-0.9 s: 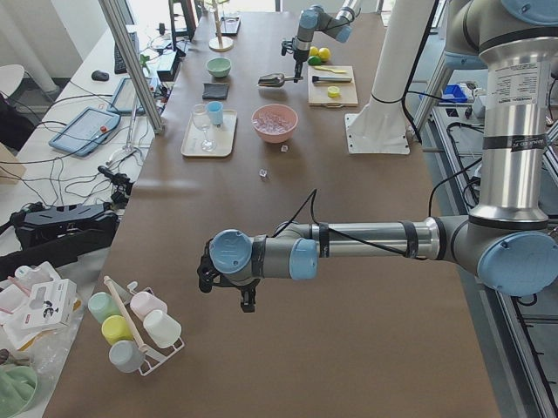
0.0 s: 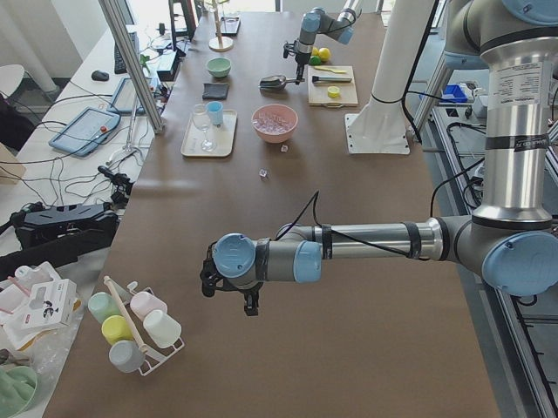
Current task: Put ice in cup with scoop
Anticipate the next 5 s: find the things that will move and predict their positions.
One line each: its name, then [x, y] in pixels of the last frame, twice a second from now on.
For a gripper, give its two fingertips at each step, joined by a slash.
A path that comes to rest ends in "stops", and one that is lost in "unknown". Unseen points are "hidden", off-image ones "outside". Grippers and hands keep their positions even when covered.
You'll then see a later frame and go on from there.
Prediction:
robot's left gripper: [254, 305]/[254, 273] [255, 306]/[255, 274] [255, 307]/[255, 275] [255, 310]/[254, 278] [255, 310]/[255, 278] [255, 311]/[255, 279] [257, 317]/[257, 285] [258, 320]/[258, 288] [259, 322]/[258, 290] [255, 321]/[254, 288] [254, 312]/[254, 280]
robot's right gripper: [297, 85]/[297, 83] [298, 87]/[298, 84] [300, 89]/[300, 80] [299, 87]/[299, 78] [293, 77]/[293, 68] [287, 61]/[287, 52] [284, 36]/[283, 26] [287, 14]/[285, 7] [287, 8]/[287, 2] [289, 8]/[290, 1] [288, 7]/outside

